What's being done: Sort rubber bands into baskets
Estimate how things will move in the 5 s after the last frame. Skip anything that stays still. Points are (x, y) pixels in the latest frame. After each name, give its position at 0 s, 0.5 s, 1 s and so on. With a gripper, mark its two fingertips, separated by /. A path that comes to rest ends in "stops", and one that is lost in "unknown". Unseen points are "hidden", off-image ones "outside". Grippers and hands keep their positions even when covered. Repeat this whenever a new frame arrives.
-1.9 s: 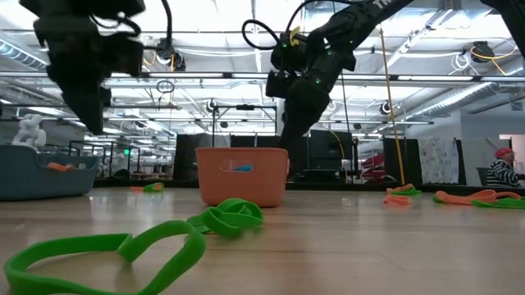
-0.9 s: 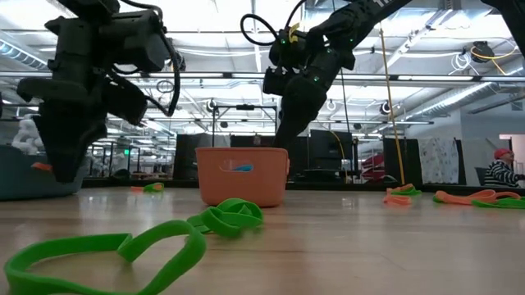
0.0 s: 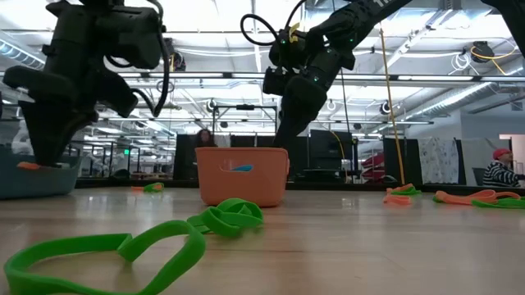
large orange rubber band: (477, 197) (477, 197) (477, 197) (477, 197) (477, 197) (477, 197) (477, 197) (477, 197) (474, 197) (472, 197) (458, 191)
robot's left gripper: (48, 165)/(41, 165) (43, 148)/(36, 149) (31, 174)/(23, 176) (25, 177)/(14, 179) (2, 171)/outside (39, 157)/(36, 158) (140, 120)/(139, 121) (212, 72)/(209, 66) (226, 89)/(222, 83) stops
robot's right gripper: (275, 145)/(274, 148) (275, 145)/(274, 148) (274, 145)/(273, 147) (274, 145)/(273, 147) (273, 144)/(272, 146) (277, 142)/(276, 144) (311, 104)/(310, 110) (384, 131)/(379, 138) (446, 190)/(442, 188) (448, 203)/(444, 200) (441, 195)/(441, 195)

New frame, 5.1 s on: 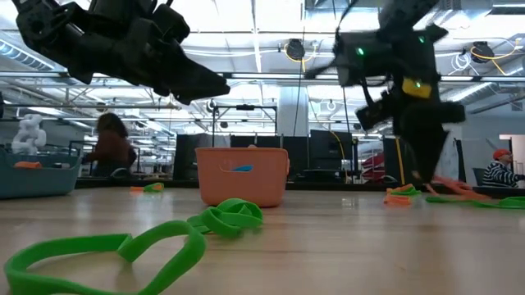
large orange rubber band: (454, 188) (491, 179) (482, 195) (481, 198) stops
small orange rubber band: (397, 200) (397, 200) (397, 200) (397, 200) (397, 200) (396, 201) (385, 194) (305, 103) (267, 63) (257, 65) (255, 88)
robot's left gripper: (229, 90)/(225, 83) (227, 87)/(220, 79) (228, 87)/(221, 79) (228, 87)/(221, 79) (227, 88)/(220, 80) (227, 88)/(220, 80) (228, 88)/(220, 81) (227, 67)/(215, 59) (260, 79)/(250, 72) (262, 72)/(257, 69) (259, 81)/(259, 81)
robot's right gripper: (430, 183)/(430, 183) (459, 166)/(459, 166) (456, 181)/(453, 182) (429, 183)/(423, 184) (400, 183)/(395, 185) (397, 205)/(393, 204) (390, 198)/(390, 198) (310, 93)/(310, 93) (264, 29)/(264, 29) (261, 35)/(261, 35) (273, 49)/(268, 59)

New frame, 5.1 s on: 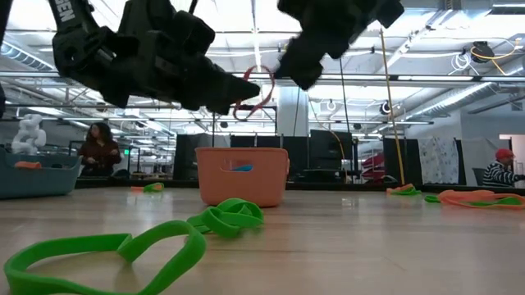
small orange rubber band: (254, 93) (165, 112) (48, 138) (34, 149) (38, 156) (42, 162) (44, 166) stops
robot's left gripper: (257, 90)/(257, 90) (170, 120)/(170, 120) (53, 139)/(53, 139) (33, 158)/(33, 158) (35, 164)/(38, 164) (75, 138)/(76, 134) (172, 85)/(164, 75) (221, 81)/(213, 78) (215, 121)/(214, 119) stops
robot's right gripper: (281, 61)/(274, 73) (315, 99)/(306, 112) (316, 100)/(305, 112) (317, 100)/(305, 111) (317, 100)/(305, 111) (317, 100)/(305, 112) (371, 118)/(360, 132) (450, 135)/(436, 145) (324, 134)/(320, 138) (263, 163)/(270, 165) (256, 177)/(264, 178)

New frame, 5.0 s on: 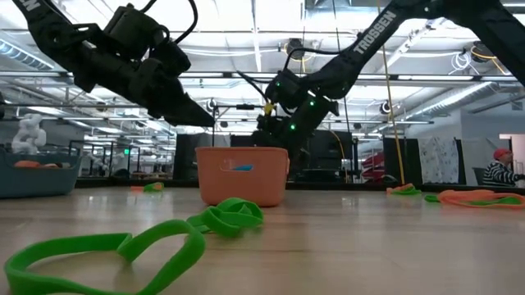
robot's left gripper: (214, 124)/(211, 121) (209, 139)/(208, 137) (238, 153)/(240, 153) (232, 179)/(234, 180) (235, 187)/(238, 188) (236, 191)/(238, 192) (229, 183)/(229, 184) (239, 146)/(239, 146) (233, 151)/(235, 152) (229, 178)/(230, 180) (226, 191)/(227, 193)
robot's right gripper: (256, 177)/(264, 178) (264, 160)/(270, 160) (307, 131)/(312, 131) (335, 134)/(339, 137) (330, 127)/(334, 131) (327, 123)/(330, 126) stops

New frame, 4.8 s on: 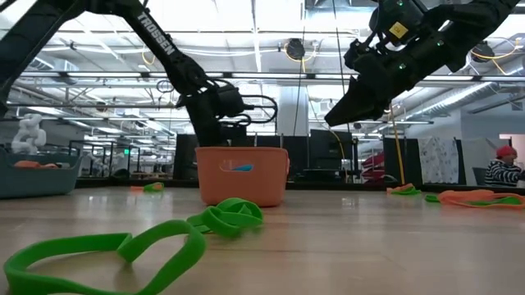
small orange rubber band: hidden hidden hidden hidden (98, 95) (84, 112) (59, 141) (39, 164) stops
robot's left gripper: (226, 183)/(226, 185) (226, 193)/(226, 194) (210, 179)/(210, 179) (211, 148)/(211, 148) (154, 86)/(154, 86) (48, 122)/(48, 122) (23, 141)/(23, 141) (24, 139)/(23, 141) (100, 128)/(96, 122) (143, 140)/(145, 140) (139, 177)/(136, 179)
robot's right gripper: (325, 120)/(328, 124) (324, 119)/(327, 123) (324, 119)/(327, 123) (325, 117)/(327, 123) (320, 101)/(321, 109) (312, 73)/(312, 84) (311, 72)/(311, 83) (311, 73)/(311, 83) (312, 73)/(311, 84) (312, 73)/(311, 84) (316, 84)/(315, 93)

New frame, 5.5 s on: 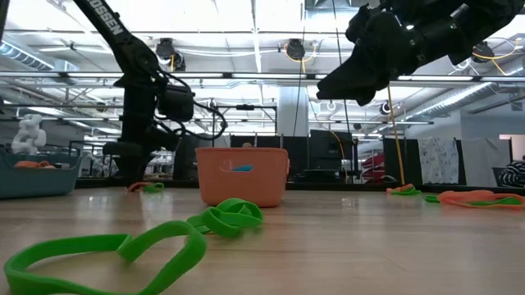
small orange rubber band: (140, 186) (139, 187) (138, 188) (138, 189) (137, 189) (137, 161) (110, 133) (58, 141) (45, 155) (45, 161) (46, 166)
robot's left gripper: (133, 190)/(129, 192) (140, 179)/(138, 182) (139, 178)/(135, 180) (135, 187)/(131, 189) (127, 190)/(126, 191) (138, 165)/(138, 165) (106, 117)/(106, 117) (45, 131)/(45, 131) (41, 136)/(40, 136) (46, 137)/(43, 136) (203, 100)/(199, 97)
robot's right gripper: (318, 88)/(317, 96) (318, 88)/(317, 96) (319, 90)/(318, 98) (319, 90)/(318, 98) (319, 90)/(318, 98) (319, 90)/(318, 98) (319, 89)/(318, 98) (319, 88)/(318, 98) (319, 88)/(318, 98) (319, 91)/(318, 100) (364, 148)/(373, 148)

